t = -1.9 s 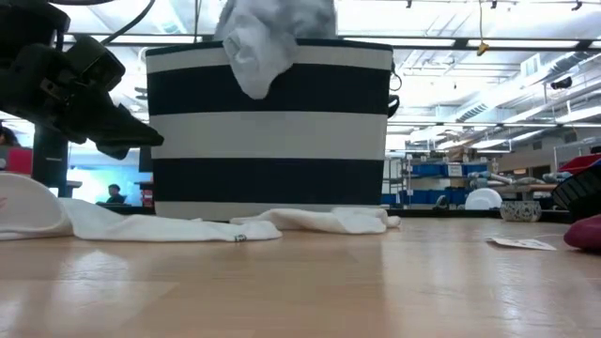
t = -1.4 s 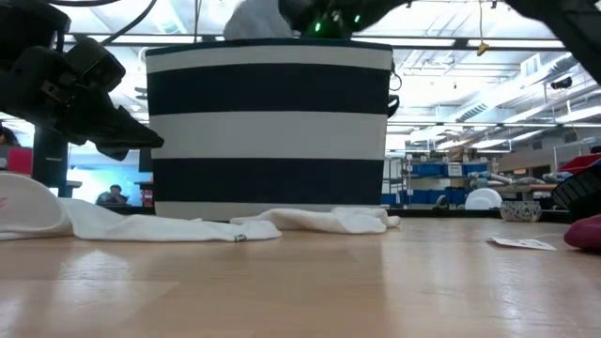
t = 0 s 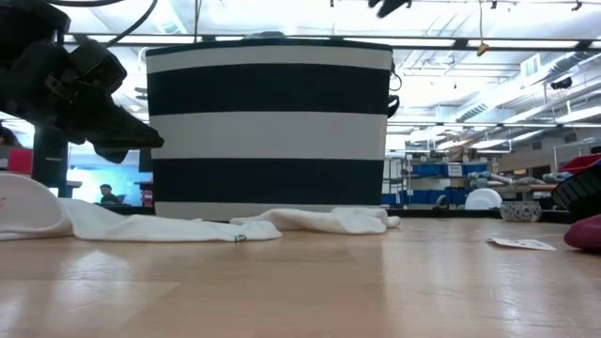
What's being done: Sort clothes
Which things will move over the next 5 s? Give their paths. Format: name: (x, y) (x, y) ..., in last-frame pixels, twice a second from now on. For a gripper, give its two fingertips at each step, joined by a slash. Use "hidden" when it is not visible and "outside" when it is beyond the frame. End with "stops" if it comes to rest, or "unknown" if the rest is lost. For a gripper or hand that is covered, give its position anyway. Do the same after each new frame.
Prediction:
white sock with dark logo: (160, 225) (160, 225) (160, 225) (160, 225) (165, 226) (175, 161) (265, 33) hidden hidden hidden hidden
robot's left gripper: (161, 140)/(155, 134) (163, 116)/(156, 106) (159, 112)/(152, 105) (151, 197)/(142, 194) (137, 235)/(134, 235) (198, 95)/(198, 95) outside (260, 6)/(261, 5) (228, 7)/outside outside (6, 100)/outside
robot's right gripper: (372, 10)/(380, 19) outside (480, 56)/(492, 67) (507, 94)/(510, 109) (504, 74)/(500, 86) (497, 78)/(494, 89) (486, 87)/(485, 96) (479, 96)/(478, 102) (479, 95)/(478, 102) (478, 88)/(477, 95) (476, 83)/(475, 91)

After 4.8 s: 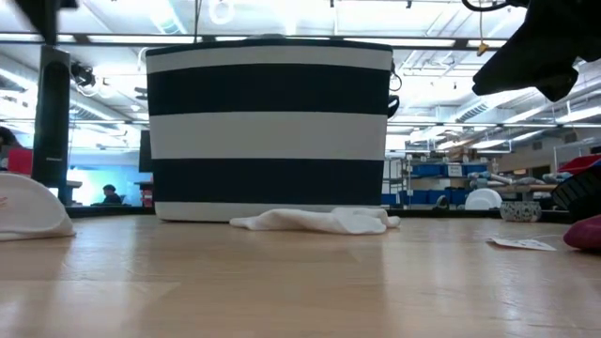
white garment with pink print: (26, 208) (26, 209) (23, 213) (66, 84) (235, 24) hidden hidden hidden hidden hidden hidden
robot's left gripper: (61, 47)/(55, 38) outside outside outside outside (300, 0)/(300, 0) (319, 129)/(321, 128) (310, 129)/(314, 126) outside (340, 34)/(340, 22) (315, 200)/(317, 203)
robot's right gripper: (476, 83)/(475, 91) (476, 81)/(475, 89) (475, 82)/(474, 89) (471, 84)/(471, 90) (467, 87)/(466, 92) (465, 88)/(465, 92) (463, 89)/(463, 93) (464, 89)/(463, 94) (465, 90)/(465, 94) (465, 83)/(464, 88) (466, 83)/(465, 88)

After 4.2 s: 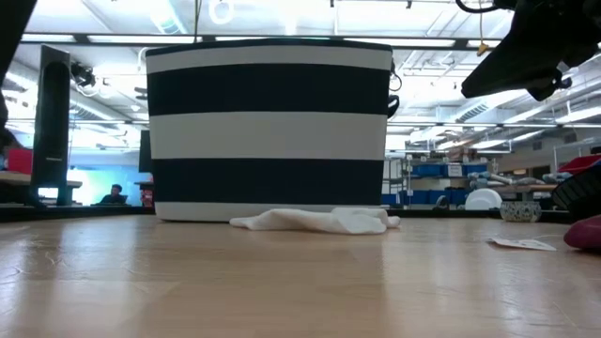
plain white sock: (317, 221) (317, 215) (317, 208) (342, 128) (339, 34) hidden hidden hidden hidden hidden hidden
robot's left gripper: outside (337, 122)/(339, 119) (294, 222)/(295, 226) (337, 98)/(337, 98) outside (298, 20)/(301, 16) outside outside (177, 66)/(171, 54) (168, 87)/(161, 76) (168, 86)/(161, 74)
robot's right gripper: (465, 89)/(464, 93) (467, 82)/(467, 88) (464, 82)/(463, 87) (463, 82)/(462, 87) (463, 82)/(462, 87) (463, 83)/(462, 88) (466, 84)/(465, 89) (471, 75)/(470, 81) (524, 68)/(524, 72) outside outside

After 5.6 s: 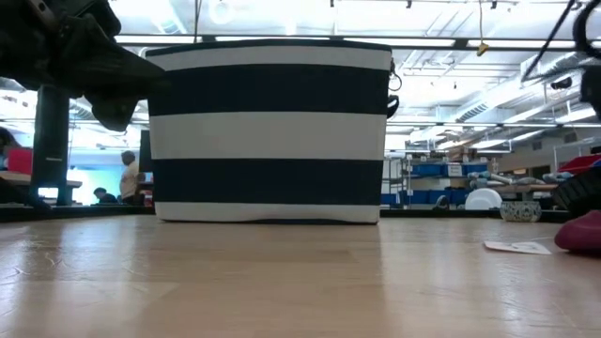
maroon sock with pink toe: hidden (550, 47) (436, 16) (338, 6) hidden hidden hidden hidden hidden hidden hidden
maroon sock with paper tag: (582, 233) (580, 234) (579, 234) (579, 234) (579, 234) (579, 234) (579, 234) (578, 238) (529, 146) (379, 22) (325, 21)
robot's right gripper: outside outside outside (330, 4)/(331, 5) outside/(338, 2) outside/(450, 2) (558, 104)/(566, 117) outside (520, 95)/(520, 95) outside (326, 28)/(326, 29)

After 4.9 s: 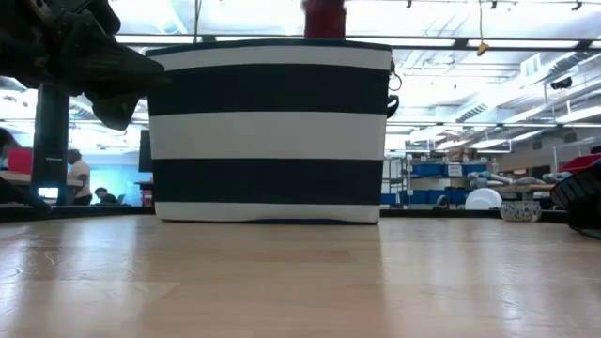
black garment: (584, 200) (584, 200) (584, 200) (584, 200) (580, 191) (575, 182) (497, 134) (393, 66) (368, 30) (298, 34) (301, 55)
robot's right gripper: (330, 4)/(331, 4) (318, 45)/(325, 51) (406, 1)/(415, 12) (536, 62)/(548, 66) outside outside (497, 34)/(497, 34) outside outside outside (284, 120)/(287, 122)

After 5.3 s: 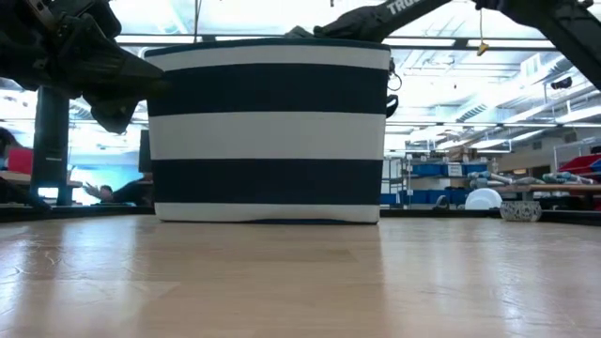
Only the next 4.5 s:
robot's left gripper: (167, 86)/(160, 74) (166, 87)/(159, 75) (166, 90)/(159, 80) (167, 132)/(162, 125) (169, 93)/(162, 86) (151, 61)/(141, 53) (155, 62)/(146, 55) (157, 87)/(150, 81) stops
robot's right gripper: (269, 163)/(279, 169) (283, 65)/(293, 80) outside outside (482, 2)/(470, 34) (493, 3)/(474, 41) outside/(475, 23) outside/(473, 24) outside/(466, 27) (464, 74)/(449, 93)

